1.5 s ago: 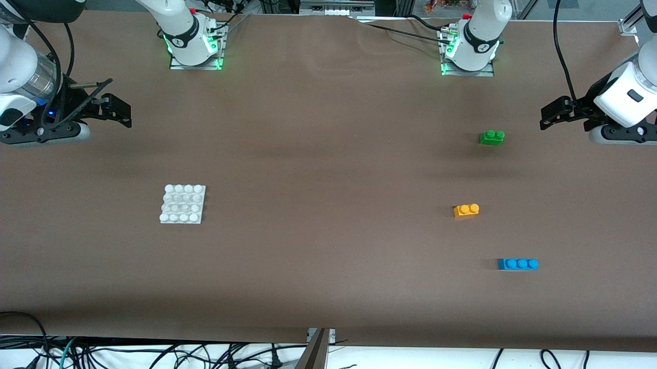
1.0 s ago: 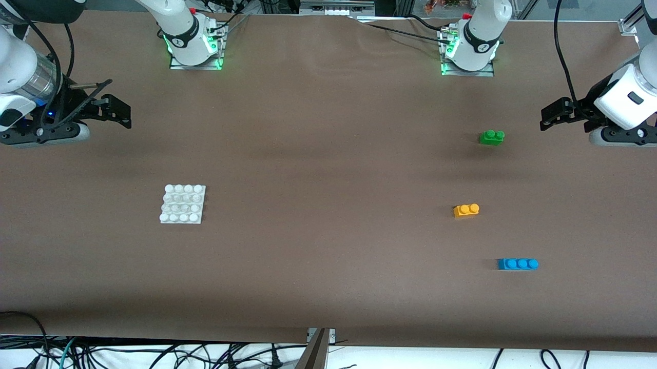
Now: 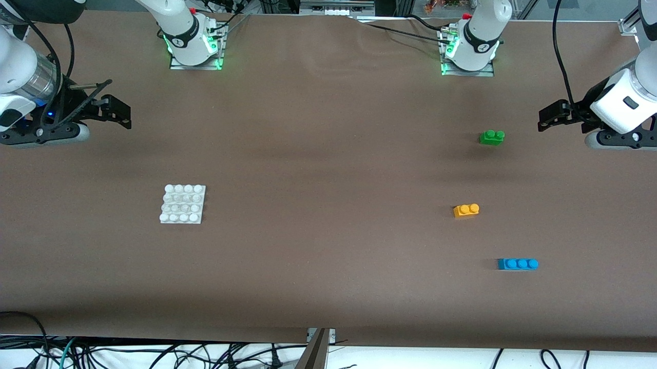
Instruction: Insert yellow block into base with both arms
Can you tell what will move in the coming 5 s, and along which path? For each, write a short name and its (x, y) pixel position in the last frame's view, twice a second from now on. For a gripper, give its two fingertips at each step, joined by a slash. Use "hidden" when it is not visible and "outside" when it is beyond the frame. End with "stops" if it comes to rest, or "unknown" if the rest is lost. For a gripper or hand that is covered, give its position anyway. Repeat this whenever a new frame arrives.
robot's right gripper: (87, 130)/(128, 125) (87, 130)/(127, 126) (86, 131)/(127, 127) (85, 131)/(126, 127) (83, 131)/(123, 128) (79, 132)/(120, 129) (82, 132)/(122, 129) (95, 156)/(132, 154) (131, 189)/(161, 187) (138, 197)/(167, 197) (146, 205)/(173, 205)

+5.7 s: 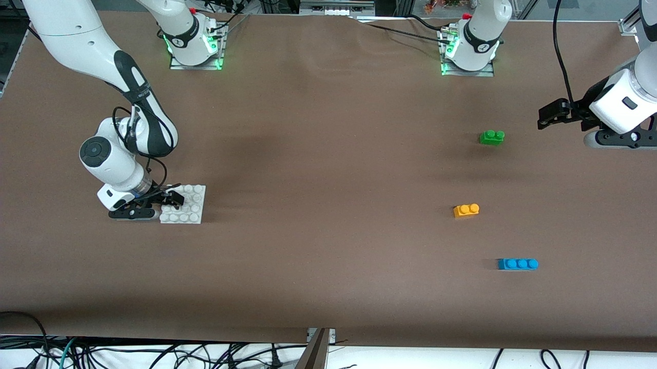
white studded base plate: (183, 204) (183, 204) (183, 205) (193, 206) (214, 204) (240, 201) (266, 198) (293, 198) (320, 195) (339, 186) (345, 182)
robot's right gripper: (150, 208)/(177, 208) (153, 208)/(178, 208) (157, 209)/(181, 210) (166, 212)/(187, 212) (191, 210)/(212, 211) (218, 204)/(238, 206) (245, 201)/(266, 203) (272, 200)/(292, 202) (299, 196)/(319, 199) (319, 187)/(339, 189) (326, 182)/(346, 184)

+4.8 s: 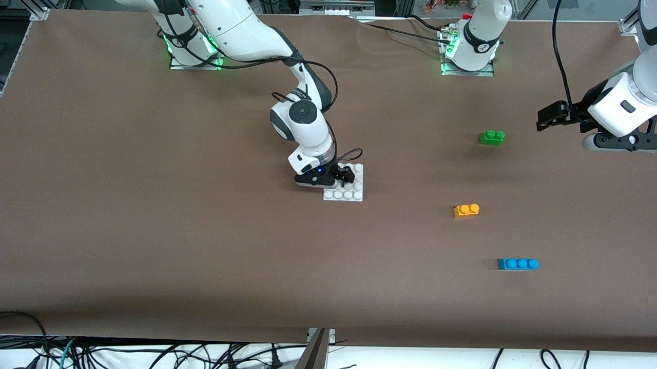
robot's left gripper: (539, 127)/(579, 128) (539, 127)/(579, 128) (539, 126)/(579, 127) (538, 125)/(577, 126) (523, 130)/(560, 131) (489, 183)/(521, 183) (458, 206)/(485, 207) (450, 204)/(477, 204) (452, 207)/(479, 208) (455, 209)/(479, 210) (458, 210)/(476, 210)
robot's right gripper: (323, 184)/(344, 186) (326, 183)/(348, 185) (312, 187)/(339, 192) (239, 175)/(272, 179) (156, 132)/(193, 131) (93, 109)/(133, 107) (74, 109)/(114, 108) (67, 109)/(107, 110) (60, 111)/(102, 112) stops

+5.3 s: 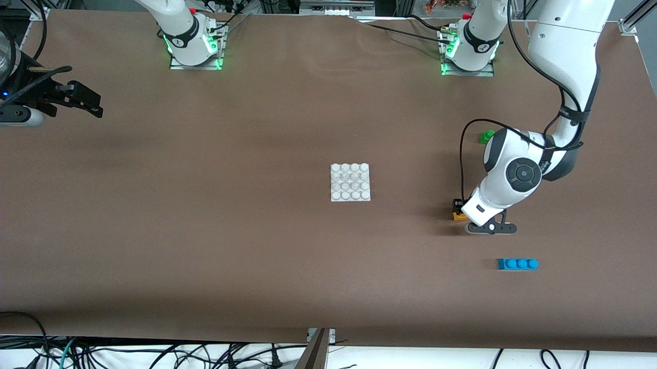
yellow block: (466, 214) (417, 195) (375, 181) (355, 176) stops
robot's left gripper: (458, 211)/(476, 212) (411, 197)/(431, 200) (357, 174)/(376, 176) (347, 172)/(365, 174) (340, 172)/(357, 174) (340, 172)/(357, 174) (340, 172)/(358, 174) (342, 171)/(359, 173) (338, 170)/(365, 173) (370, 179)/(401, 177) (445, 168)/(482, 163)

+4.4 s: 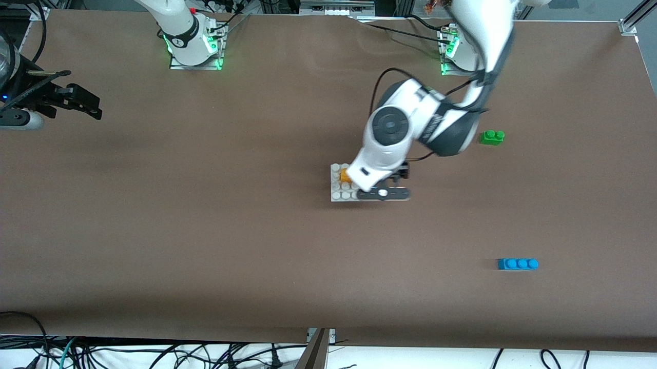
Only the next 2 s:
robot's left gripper: (362, 178)/(393, 177) (436, 170)/(472, 164) (514, 145)/(554, 144) (526, 137)/(564, 137) (524, 131)/(563, 131)

